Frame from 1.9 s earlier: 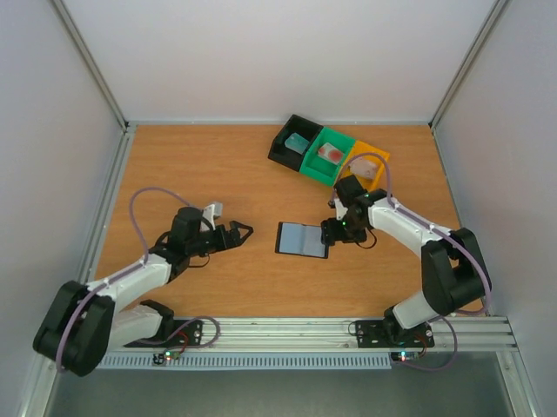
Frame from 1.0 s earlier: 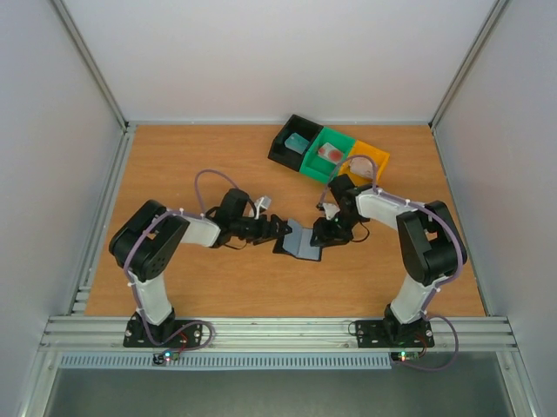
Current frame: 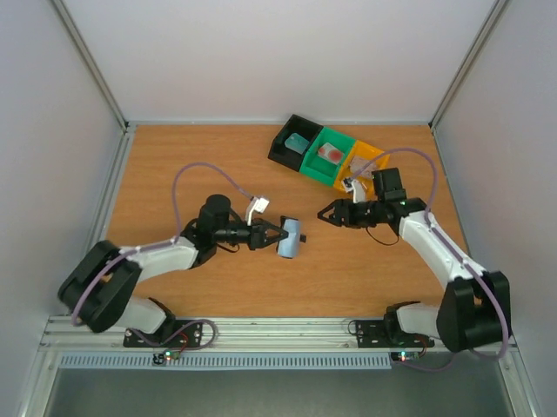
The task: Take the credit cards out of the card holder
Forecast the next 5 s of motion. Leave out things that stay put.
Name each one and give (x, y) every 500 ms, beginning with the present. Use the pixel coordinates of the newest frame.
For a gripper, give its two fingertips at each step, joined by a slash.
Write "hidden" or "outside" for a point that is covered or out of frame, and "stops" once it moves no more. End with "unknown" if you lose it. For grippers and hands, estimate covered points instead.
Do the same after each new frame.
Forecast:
black card holder with blue sleeves: (291, 237) (274, 229) (259, 242) (257, 247) (258, 250) (260, 253) (261, 260) (264, 258) (265, 241) stops
robot's left gripper: (287, 233)/(287, 234) (256, 233)/(255, 235) (232, 247)/(232, 251) (231, 253)/(230, 257) (233, 255)/(233, 258) (234, 257)/(233, 261) (234, 265)/(234, 269) (236, 260)/(236, 264) (242, 238)/(242, 241) stops
robot's right gripper: (318, 220)/(328, 214) (321, 230)/(326, 209) (301, 244)/(299, 209) (285, 246)/(280, 214) (285, 245)/(281, 224) (293, 271)/(284, 233) (297, 253)/(296, 230) (288, 262)/(283, 232) (274, 266)/(267, 233) (259, 245)/(260, 219) (265, 255)/(263, 235)

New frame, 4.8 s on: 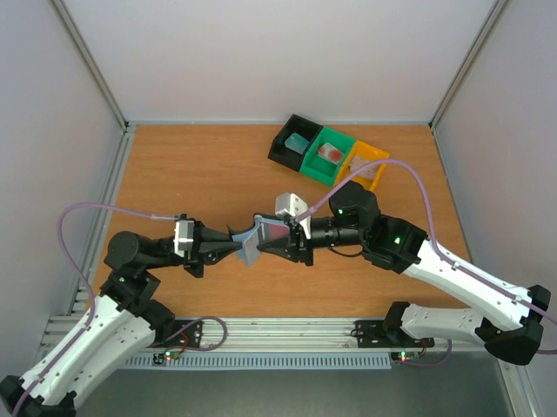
black card holder with blue sleeves: (260, 237) (268, 242) (269, 242) (269, 242) (268, 242) (268, 241) (266, 239) (262, 232) (250, 228) (249, 233) (254, 235)
white credit card with black stripe: (252, 247) (282, 245) (284, 242) (284, 243) (282, 242) (282, 239) (282, 235) (279, 231) (267, 229) (267, 233) (271, 235)
robot's left gripper: (242, 238)/(242, 241) (243, 240)/(243, 243) (243, 241)/(243, 245) (243, 244)/(243, 247) (243, 244)/(243, 248) (243, 245)/(243, 248) (243, 245)/(243, 248) (243, 228)/(244, 238) (244, 218)/(250, 236) (246, 230)/(247, 232) (248, 238)/(248, 239)
robot's right gripper: (259, 250)/(258, 233) (290, 260)/(291, 229) (287, 268)/(287, 226) (307, 258)/(310, 226) (297, 240)/(303, 213) (294, 238)/(301, 202) (277, 249)/(275, 216) (271, 233)/(271, 229) (252, 228)/(253, 225) (269, 231)/(271, 219) (271, 237)/(271, 234)

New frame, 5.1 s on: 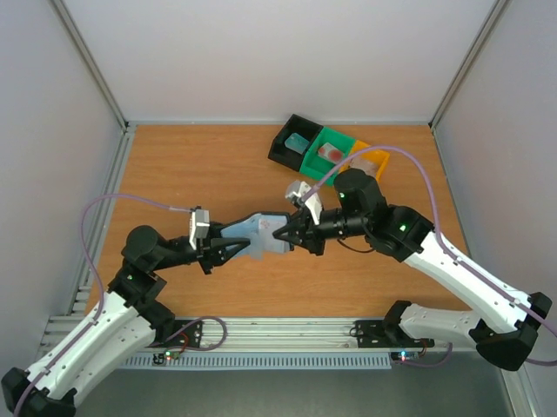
black card holder with blue sleeves: (255, 235) (289, 202) (248, 221) (248, 234) (247, 237) (247, 235) (256, 229) (270, 223) (258, 240) (252, 243) (249, 242)
white credit card with black stripe: (272, 235) (296, 202) (266, 223) (262, 237) (261, 241) (261, 238) (270, 233) (285, 227) (274, 242) (269, 245) (266, 242)
robot's left gripper: (247, 231)/(248, 240) (244, 223)/(248, 238) (249, 231)/(251, 242) (246, 240)/(247, 252) (247, 241)/(248, 250) (248, 239)/(249, 246) (249, 238)/(249, 239) (236, 220)/(244, 237) (234, 221)/(246, 246) (245, 253)/(245, 256) (241, 253)/(241, 255)
robot's right gripper: (276, 233)/(276, 229) (307, 207)/(310, 205) (265, 223)/(266, 220) (264, 246)/(263, 243) (260, 243)/(260, 239) (261, 238)/(261, 235) (265, 233)/(266, 230) (289, 224)/(290, 221) (277, 245)/(277, 242) (272, 244)/(272, 240) (284, 242)/(283, 226)

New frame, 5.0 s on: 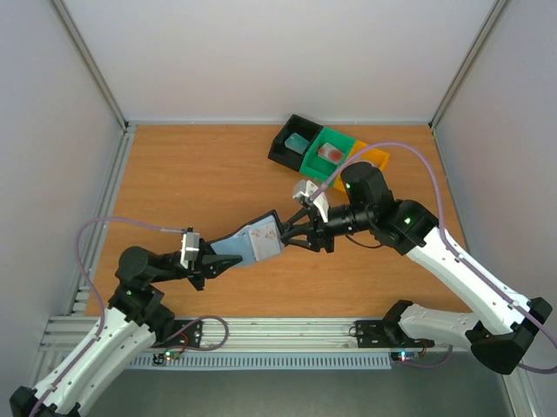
white credit card with black stripe: (265, 242) (264, 239) (263, 239) (261, 238) (260, 238) (259, 237) (259, 237) (259, 237) (259, 237) (258, 241) (257, 252)
robot's right gripper: (283, 241)/(283, 226) (279, 241)/(278, 222) (281, 242)/(283, 218) (279, 236)/(283, 211) (275, 240)/(277, 215) (268, 244)/(269, 218) (290, 253)/(289, 223) (266, 229)/(269, 205) (264, 229)/(265, 213) (261, 237)/(260, 224) (259, 258)/(254, 245)

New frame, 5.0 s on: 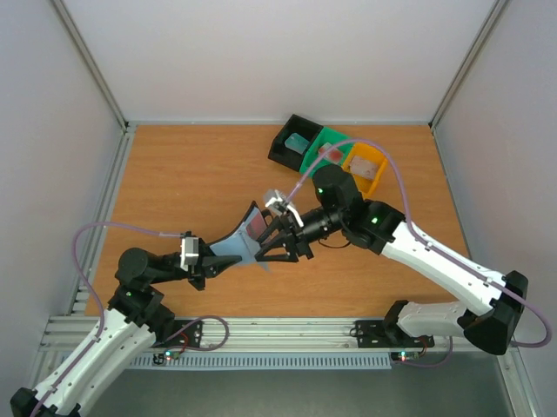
white credit card with black stripe: (258, 252) (239, 254) (237, 255) (235, 257) (240, 256) (251, 250) (238, 257) (238, 257) (239, 257) (247, 254) (268, 240)
robot's right gripper: (258, 260)/(253, 247) (249, 271)/(243, 255) (251, 248)/(250, 239) (245, 256)/(244, 249) (248, 254)/(248, 254) (265, 245)/(265, 243) (262, 249)/(260, 242) (251, 256)/(249, 247) (252, 257)/(251, 256) (261, 252)/(261, 251) (280, 239)/(280, 239)

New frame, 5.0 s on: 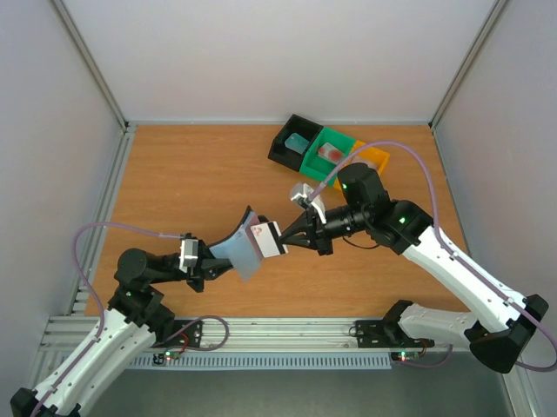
black card holder with blue sleeves: (241, 243) (245, 242) (255, 239) (268, 239) (268, 241) (263, 243) stops
white credit card with black stripe: (269, 240) (298, 214) (306, 195) (302, 200) (298, 206) (295, 205) (285, 190) (277, 186) (276, 188) (271, 196) (271, 209)
robot's left gripper: (240, 257)/(240, 260) (240, 255)/(241, 257) (257, 241)/(257, 242) (280, 251)/(281, 251) (254, 247)/(259, 245) (213, 244)/(228, 236) (250, 199)/(254, 219) (263, 182)/(265, 204) (267, 191)/(268, 192) (260, 189)/(260, 189) (260, 215)/(260, 215)
robot's right gripper: (280, 239)/(280, 239) (310, 213)/(310, 213) (318, 193)/(318, 193) (312, 204)/(312, 204) (306, 209)/(306, 208) (303, 207)/(303, 207) (294, 194)/(294, 194) (287, 187)/(287, 187) (284, 193)/(284, 190) (303, 202)/(311, 179) (285, 230)/(280, 198)

